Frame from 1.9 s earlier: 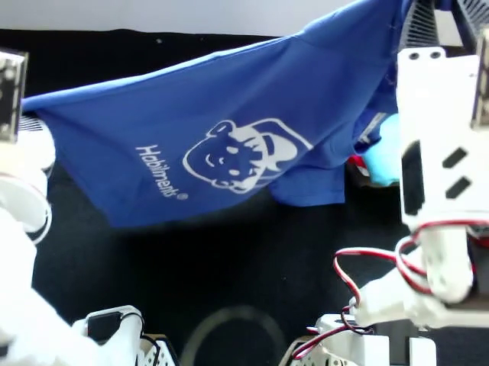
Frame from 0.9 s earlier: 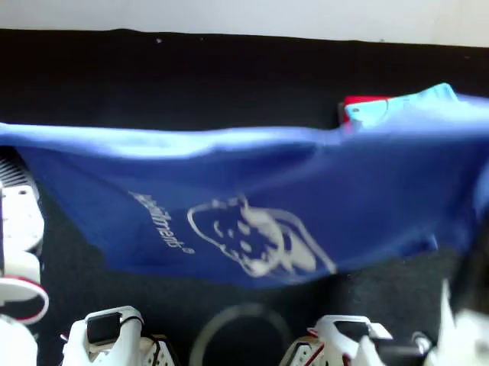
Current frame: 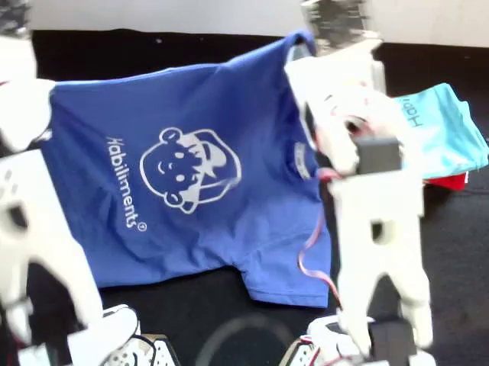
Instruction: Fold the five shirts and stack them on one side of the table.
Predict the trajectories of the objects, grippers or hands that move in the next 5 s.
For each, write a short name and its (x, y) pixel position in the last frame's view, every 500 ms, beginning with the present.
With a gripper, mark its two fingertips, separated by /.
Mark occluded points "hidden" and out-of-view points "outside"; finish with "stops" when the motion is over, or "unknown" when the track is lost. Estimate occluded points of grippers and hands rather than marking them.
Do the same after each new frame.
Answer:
blue printed T-shirt: (197, 172) (199, 165) (203, 180) (207, 194) (208, 204) (208, 207) stops
left gripper: (50, 91)/(45, 92) (59, 64)/(54, 66) (75, 101)/(70, 102) (87, 132)/(82, 133) (87, 145)/(82, 147) (82, 149)/(77, 151) (80, 148)/(75, 150) (78, 148)/(73, 149) stops
right gripper: (303, 43)/(310, 43) (277, 30)/(284, 29) (275, 71)/(281, 70) (273, 108)/(279, 107) (272, 135)/(279, 134) (265, 150)/(271, 149) (253, 157)/(259, 156) (254, 186)/(260, 184) (259, 203)/(265, 202) (264, 219)/(270, 217) (266, 234)/(272, 232)

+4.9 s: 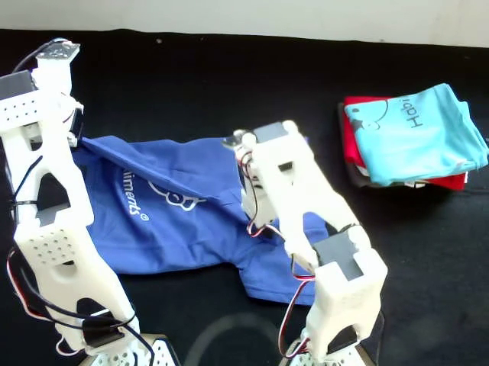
blue printed T-shirt: (208, 210) (208, 210) (209, 209) (213, 204) (217, 208) (219, 214) (217, 218) stops
left gripper: (78, 144)/(73, 146) (79, 145)/(74, 147) (84, 149)/(79, 151) (87, 145)/(81, 146) (90, 160)/(85, 161) (93, 185)/(88, 186) (95, 216)/(89, 217) (93, 232)/(84, 234) (85, 228)/(70, 230) (88, 216)/(68, 219) (119, 183)/(101, 185)
right gripper: (266, 233)/(272, 231) (270, 230)/(276, 228) (292, 198)/(298, 196) (328, 151)/(334, 148) (341, 138)/(347, 136) (339, 160)/(345, 157) (327, 218)/(333, 215) (321, 251)/(329, 248) (322, 248)/(335, 244) (315, 231)/(331, 226) (282, 175)/(296, 171)

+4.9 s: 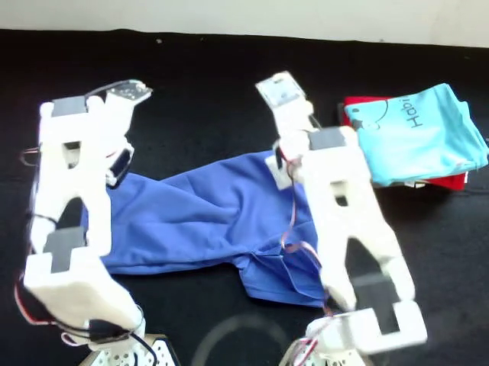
blue printed T-shirt: (215, 220) (214, 218) (209, 194) (209, 193) stops
left gripper: (123, 181)/(102, 183) (104, 192)/(93, 193) (87, 174)/(78, 176) (74, 169)/(64, 170) (87, 207)/(73, 209) (89, 241)/(79, 242) (72, 253)/(62, 255) (64, 241)/(54, 242) (84, 243)/(74, 244) (103, 245)/(93, 246) (87, 247)/(77, 248)
right gripper: (283, 174)/(297, 170) (278, 178)/(290, 175) (283, 153)/(294, 150) (290, 134)/(300, 132) (290, 127)/(302, 125) (287, 139)/(299, 136) (293, 188)/(305, 184) (286, 223)/(300, 217) (277, 232)/(293, 225) (269, 242)/(285, 233) (257, 252)/(270, 245)

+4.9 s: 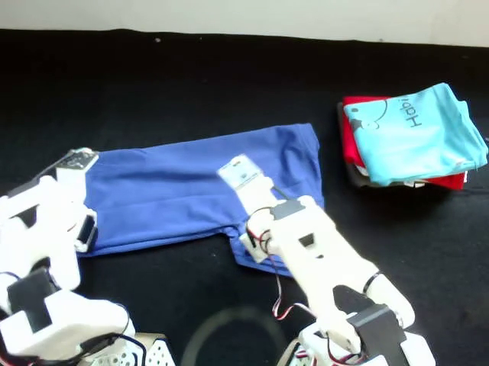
blue printed T-shirt: (206, 194) (200, 196) (200, 196) (200, 196) (198, 196) (190, 190) stops
left gripper: (91, 248)/(81, 249) (73, 245)/(63, 246) (68, 240)/(58, 242) (76, 241)/(66, 242) (83, 242)/(73, 243) (90, 246)/(80, 247) (92, 247)/(83, 249) (92, 247)/(83, 249) (92, 247)/(83, 249) (90, 233)/(70, 235) (96, 207)/(58, 210)
right gripper: (258, 249)/(272, 241) (254, 265)/(262, 259) (264, 278)/(270, 274) (268, 275)/(274, 270) (270, 260)/(276, 256) (268, 200)/(274, 197) (265, 160)/(274, 157) (236, 177)/(246, 173) (216, 201)/(226, 196) (232, 169)/(243, 164) (264, 169)/(276, 164)

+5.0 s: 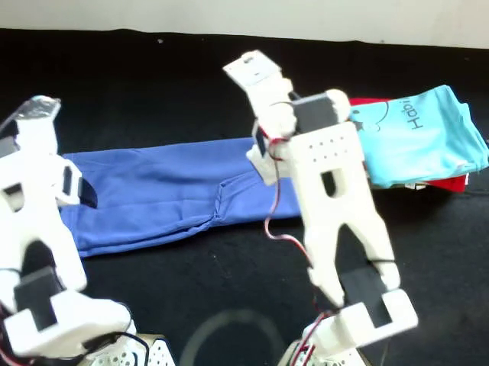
blue printed T-shirt: (186, 191) (186, 191) (174, 189) (137, 193) (133, 194) (168, 188) (176, 187) stops
left gripper: (96, 207)/(58, 210) (90, 207)/(53, 208) (68, 198)/(50, 200) (22, 194)/(20, 198) (53, 171)/(47, 174) (161, 166)/(155, 165) (217, 175)/(206, 171) (223, 176)/(198, 168) (183, 152)/(167, 150) (208, 189)/(197, 186) (205, 187)/(196, 184)
right gripper: (264, 169)/(276, 164) (294, 203)/(305, 199) (331, 213)/(343, 212) (344, 233)/(356, 233) (337, 277)/(348, 277) (339, 290)/(349, 289) stops

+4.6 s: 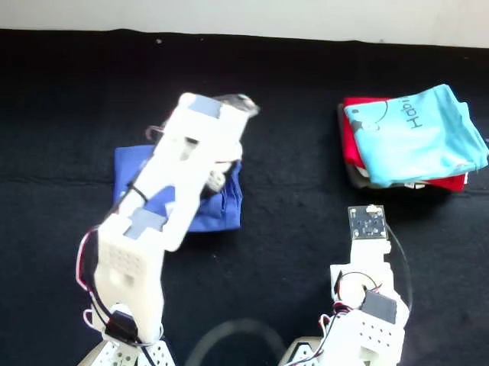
left gripper: (212, 196)/(203, 193) (203, 185)/(195, 182) (194, 174)/(186, 172) (183, 170)/(176, 168) (169, 175)/(162, 173) (163, 177)/(156, 176) (185, 170)/(178, 168) (208, 162)/(201, 160) (226, 158)/(218, 155) (225, 164)/(217, 162) (218, 197)/(210, 194)

